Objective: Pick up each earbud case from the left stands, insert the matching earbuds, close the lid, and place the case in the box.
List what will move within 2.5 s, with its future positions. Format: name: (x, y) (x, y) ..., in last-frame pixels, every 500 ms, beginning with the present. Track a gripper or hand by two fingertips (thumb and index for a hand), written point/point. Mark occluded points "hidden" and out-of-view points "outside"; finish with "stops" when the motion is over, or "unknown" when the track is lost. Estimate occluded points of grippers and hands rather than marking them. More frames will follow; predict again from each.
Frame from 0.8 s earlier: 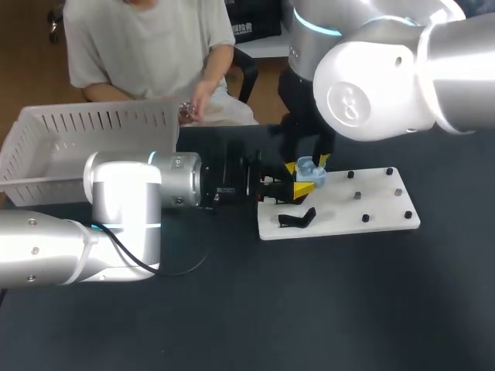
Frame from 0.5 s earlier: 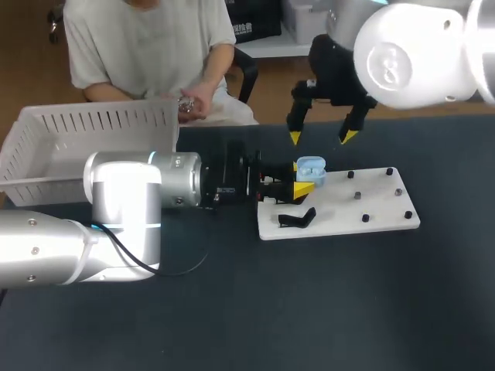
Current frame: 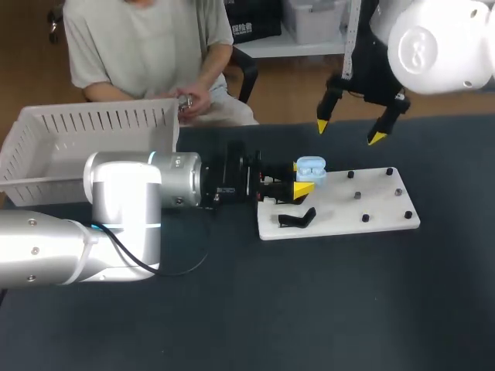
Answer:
light blue earbud case: (311, 172) (311, 172) (311, 175) (297, 168) (226, 143) (148, 116)
hand on the left: (175, 92)/(184, 105) (169, 89)/(181, 100) (169, 87)/(180, 97) stops
hand on the right: (179, 90)/(184, 111) (188, 88)/(182, 104) (187, 84)/(179, 98) (184, 79)/(175, 94) (182, 75)/(171, 93) (194, 81)/(183, 96)
robot's left gripper: (312, 175)/(313, 184) (312, 175)/(313, 184) (312, 175)/(313, 185) (311, 174)/(311, 184) (224, 136)/(227, 144) (133, 112)/(139, 117)
robot's right gripper: (325, 133)/(370, 142) (323, 156)/(368, 163) (327, 164)/(373, 171) (333, 138)/(379, 146) (362, 133)/(408, 147) (362, 134)/(408, 148)

